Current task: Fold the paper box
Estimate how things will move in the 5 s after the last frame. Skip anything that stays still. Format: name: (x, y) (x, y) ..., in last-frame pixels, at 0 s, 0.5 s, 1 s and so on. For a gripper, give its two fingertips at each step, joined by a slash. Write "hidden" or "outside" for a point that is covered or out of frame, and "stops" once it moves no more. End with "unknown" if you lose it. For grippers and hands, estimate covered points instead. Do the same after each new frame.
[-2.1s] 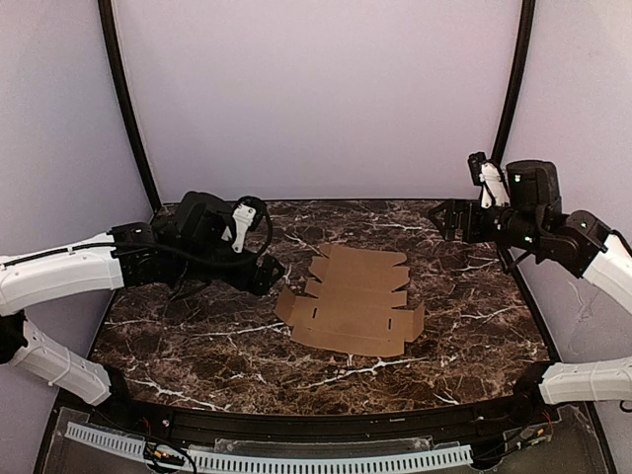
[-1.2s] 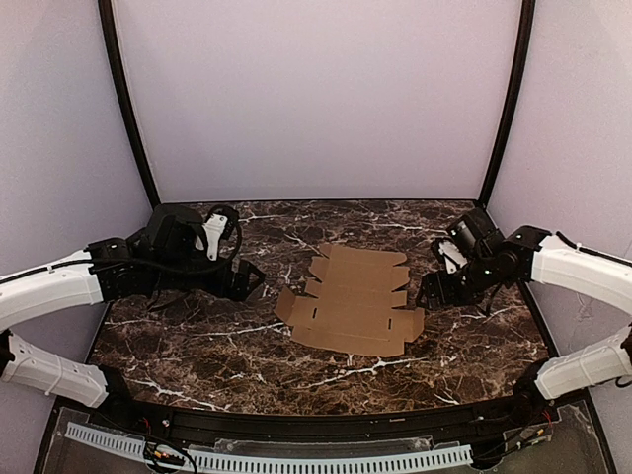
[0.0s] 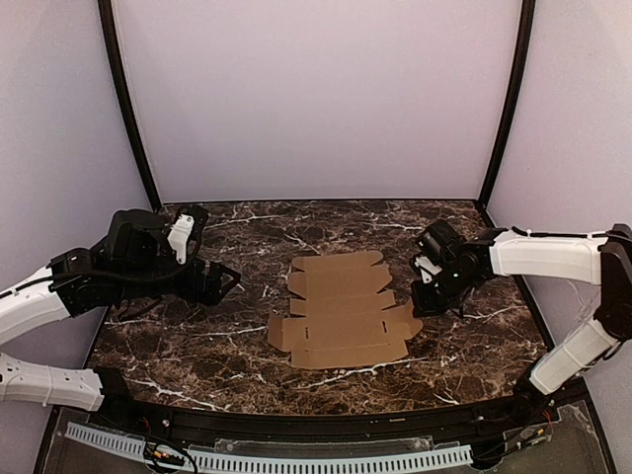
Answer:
brown cardboard box blank: (342, 311) (311, 310) (332, 329) (336, 337) (340, 345) stops
robot's left gripper: (204, 266)/(239, 277) (193, 261)/(228, 274) (190, 262)/(225, 275) (190, 261)/(225, 274) (195, 263)/(230, 275) (227, 259)/(262, 274) (292, 254)/(319, 269) (314, 274)/(331, 283) (318, 281)/(327, 286) (320, 284)/(321, 285) (313, 281)/(313, 282)
robot's right gripper: (415, 314)/(416, 314) (383, 279)/(383, 279) (373, 269)/(373, 269) (348, 274)/(348, 274) (330, 280)/(319, 262) (352, 237)/(358, 189) (403, 252)/(437, 223) (411, 267)/(447, 245) (409, 272)/(445, 250) stops

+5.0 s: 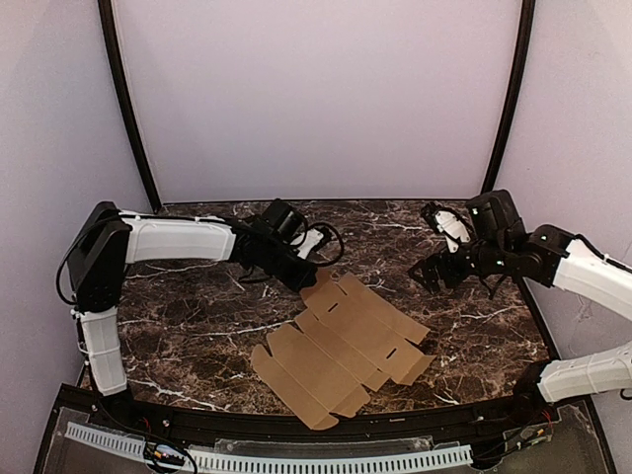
brown cardboard box blank: (340, 348) (344, 345) (344, 346) (341, 345) (337, 344) (332, 345) (328, 346) (330, 350) (329, 346) (325, 342) (320, 342)
robot's left gripper: (313, 282)/(314, 283) (305, 276)/(305, 276) (296, 278)/(297, 279) (290, 277)/(290, 277) (282, 276)/(282, 277) (264, 260)/(274, 269) (260, 238)/(272, 246) (281, 254)/(287, 257) (288, 269)/(291, 270) (297, 276)/(299, 277) (310, 278)/(311, 279)
robot's right gripper: (410, 273)/(441, 252) (403, 277)/(424, 265) (397, 292)/(408, 286) (392, 298)/(396, 295) (388, 302)/(388, 302) (381, 296)/(381, 296) (366, 298)/(366, 298) (360, 302)/(361, 301) (360, 296)/(360, 295) stops

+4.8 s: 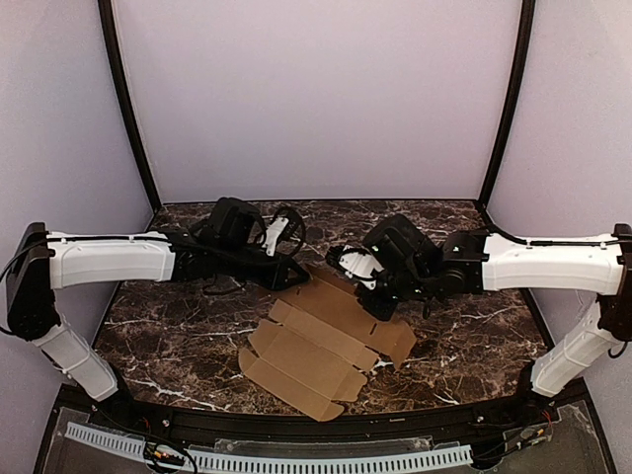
robot's left gripper: (305, 278)/(307, 278) (313, 276)/(314, 276) (316, 276)/(318, 276) (302, 276)/(306, 278) (282, 286)/(288, 288) (277, 298)/(278, 298) (276, 314)/(277, 315) (284, 314)/(285, 314) (291, 331)/(291, 332) (282, 302)/(283, 302) (274, 305)/(275, 305)
robot's right gripper: (357, 293)/(358, 293) (354, 300)/(355, 300) (353, 307)/(353, 306) (362, 298)/(362, 298) (362, 302)/(362, 302) stops

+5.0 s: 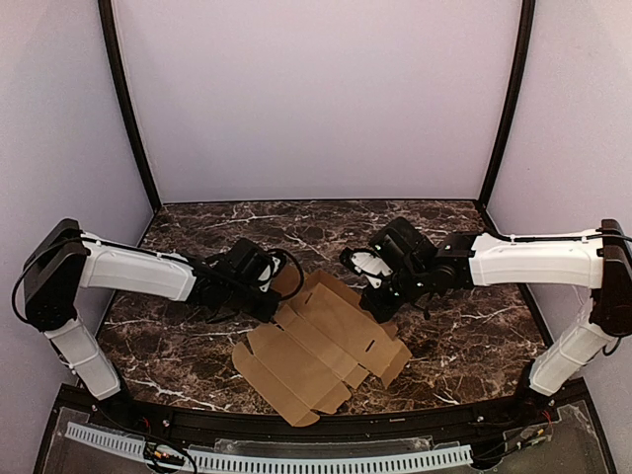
robot's left gripper: (274, 305)/(274, 306) (281, 316)/(281, 317) (291, 323)/(291, 324) (298, 332)/(299, 333) (301, 332)/(302, 332) (299, 321)/(300, 321) (277, 284)/(278, 284) (244, 277)/(246, 277) (243, 279)/(244, 279) (250, 288)/(251, 289) (263, 307)/(265, 307)
robot's right gripper: (363, 304)/(363, 304) (364, 305)/(364, 305) (365, 307)/(365, 306) (365, 308)/(366, 307) (368, 310)/(368, 310) (368, 307)/(369, 306) (358, 300)/(359, 299) (354, 297)/(354, 296) (347, 296)/(347, 295) (346, 306)/(346, 305) (344, 306)/(345, 305)

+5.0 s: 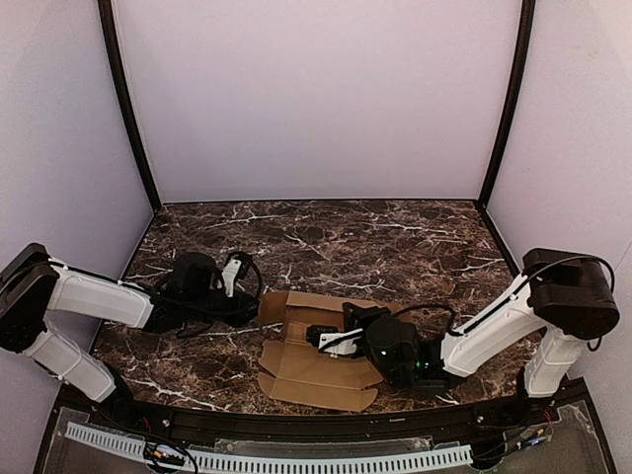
brown cardboard box blank: (326, 349) (327, 350) (328, 351) (327, 351) (326, 351) (326, 352) (324, 353) (319, 353) (313, 355) (312, 358) (317, 360)
robot's left gripper: (263, 307)/(265, 307) (270, 312)/(272, 314) (270, 320)/(273, 322) (270, 325)/(275, 328) (274, 320)/(281, 326) (282, 322)/(290, 330) (283, 321)/(293, 329) (282, 317)/(288, 321) (282, 314)/(283, 315) (285, 314)/(286, 314) (300, 317)/(301, 318)
robot's right gripper: (344, 306)/(345, 305) (344, 308)/(344, 307) (344, 308)/(344, 307) (344, 309)/(344, 308) (341, 309)/(341, 308) (340, 312)/(340, 311) (339, 312)/(339, 312) (335, 313)/(335, 313) (320, 319)/(322, 313) (305, 323)/(320, 292) (333, 281)/(347, 264)

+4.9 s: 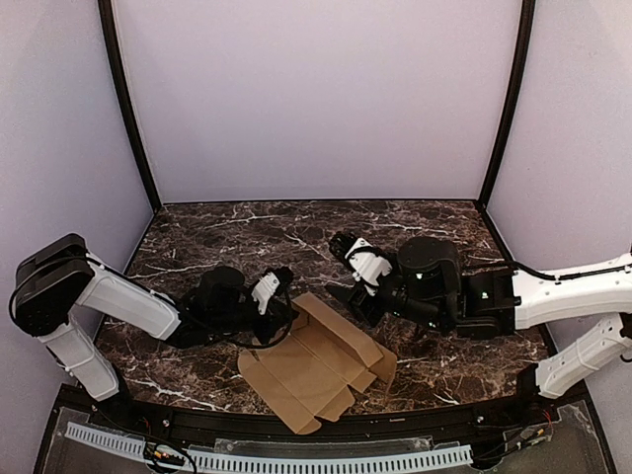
brown cardboard box blank: (316, 359) (321, 364) (324, 368) (326, 369) (328, 370) (326, 370) (326, 370) (323, 371) (318, 372) stops
robot's left gripper: (296, 314)/(297, 315) (317, 317)/(317, 319) (319, 319)/(320, 321) (321, 319)/(321, 321) (320, 320)/(322, 325) (318, 322)/(321, 328) (321, 322)/(326, 330) (326, 318)/(331, 325) (332, 319)/(333, 320) stops
robot's right gripper: (327, 288)/(347, 262) (335, 288)/(336, 287) (327, 304)/(328, 304) (321, 303)/(321, 302) (319, 304)/(319, 304) (315, 310)/(316, 310) stops

